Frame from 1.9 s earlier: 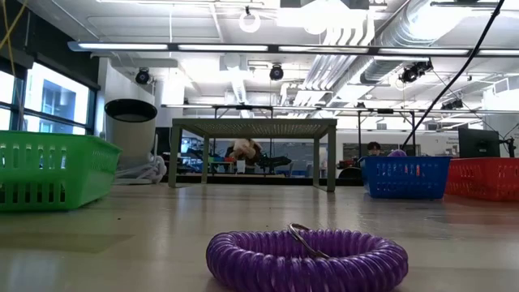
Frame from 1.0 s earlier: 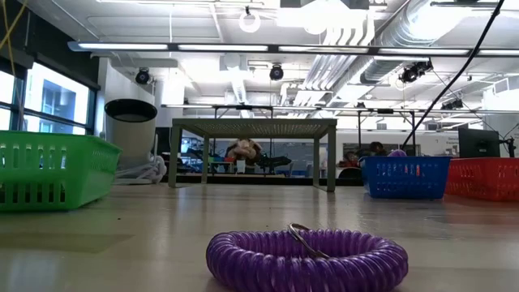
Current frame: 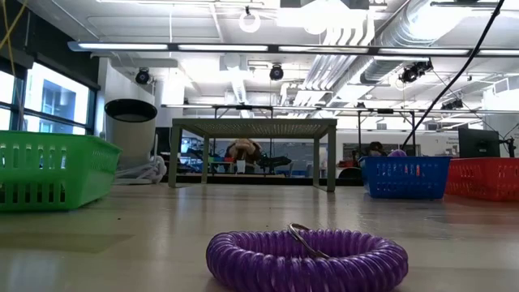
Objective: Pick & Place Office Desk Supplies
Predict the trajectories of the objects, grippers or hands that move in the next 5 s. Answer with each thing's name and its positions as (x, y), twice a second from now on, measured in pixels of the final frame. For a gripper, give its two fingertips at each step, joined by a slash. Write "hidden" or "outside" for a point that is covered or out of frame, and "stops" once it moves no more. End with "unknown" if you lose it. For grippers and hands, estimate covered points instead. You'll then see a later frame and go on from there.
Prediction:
robot's right gripper: outside outside outside outside outside outside outside outside outside (395, 21)/(395, 21) (471, 84)/(471, 84)

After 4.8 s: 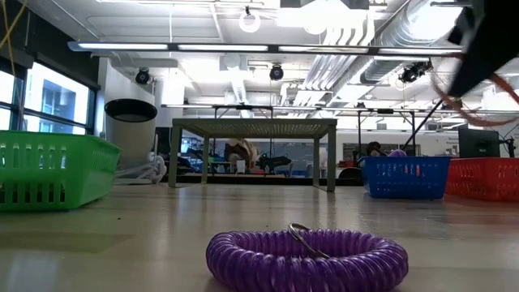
purple coil keychain: (307, 261) (307, 261) (307, 261) (307, 261) (307, 261) (307, 261) (307, 261) (307, 261) (307, 261) (313, 259) (322, 257)
red rubber band: (476, 89) (494, 78) (491, 109) hidden hidden hidden hidden hidden hidden hidden hidden
robot's right gripper: (443, 96)/(443, 96) (475, 71)/(475, 71) (493, 115)/(493, 115) (488, 149)/(488, 149) (485, 154)/(493, 150) (473, 140)/(486, 135) (417, 81)/(425, 85) outside outside (267, 113)/(229, 111) (309, 250)/(268, 214)

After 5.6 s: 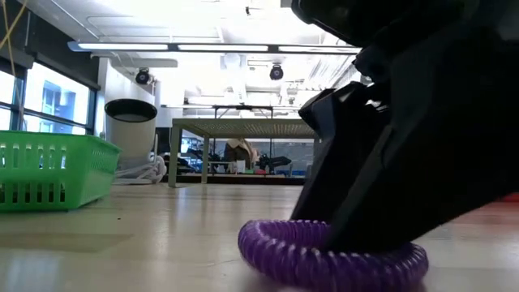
purple coil keychain: (332, 255) (364, 193) (396, 131) (422, 82) hidden hidden hidden hidden hidden hidden hidden
robot's right gripper: outside/(323, 285) (355, 267)/(353, 265) (395, 52)/(394, 52) (409, 95)/(410, 95) (393, 157)/(394, 156) (386, 153)/(390, 148) (381, 73)/(383, 79) outside outside/(374, 8) outside/(336, 2) outside

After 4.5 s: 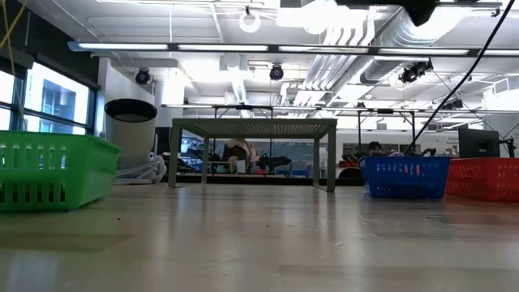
robot's right gripper: outside/(336, 2) outside outside outside outside outside outside outside outside outside outside

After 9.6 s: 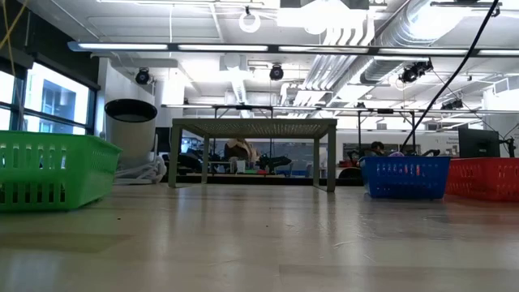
red rubber band: hidden hidden hidden hidden hidden hidden hidden hidden (288, 32) (301, 60) (319, 64)
robot's left gripper: outside outside outside outside outside outside outside outside outside (308, 38)/(308, 38) (324, 40)/(324, 40)
robot's right gripper: outside outside outside outside outside outside outside outside outside (424, 8)/(414, 19) (363, 50)/(369, 57)

